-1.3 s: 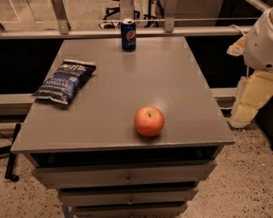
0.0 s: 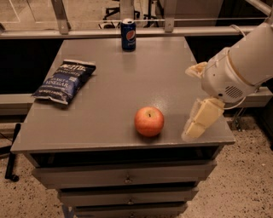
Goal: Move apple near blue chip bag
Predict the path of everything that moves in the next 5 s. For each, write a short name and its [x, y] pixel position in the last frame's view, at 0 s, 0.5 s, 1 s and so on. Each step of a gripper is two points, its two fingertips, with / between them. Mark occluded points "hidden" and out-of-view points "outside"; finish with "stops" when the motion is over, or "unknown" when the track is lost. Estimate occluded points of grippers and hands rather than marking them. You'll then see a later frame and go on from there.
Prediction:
red apple: [149, 122] [149, 122] [149, 122] [148, 121] [142, 118] [154, 106] [165, 94] [164, 93] [155, 86] [141, 77] [124, 71]
robot gripper: [186, 138]/[186, 72] [173, 147]/[176, 84] [158, 152]/[165, 92] [148, 141]/[153, 102] [139, 135]/[143, 106] [150, 123]/[155, 93] [161, 112]/[166, 81] [160, 110]/[166, 81] [151, 102]/[157, 75] [137, 91]/[143, 67] [121, 85]/[127, 61]

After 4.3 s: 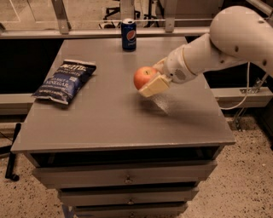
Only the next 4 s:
red apple: [146, 79] [130, 73] [113, 67] [101, 64] [100, 69] [98, 73] stops
robot gripper: [142, 93]/[148, 69] [126, 87]/[132, 63] [110, 81]/[116, 57] [99, 78]/[104, 55] [97, 82]/[103, 59] [96, 86]/[101, 64] [105, 88]/[111, 62] [120, 88]/[128, 56] [134, 89]/[144, 51]

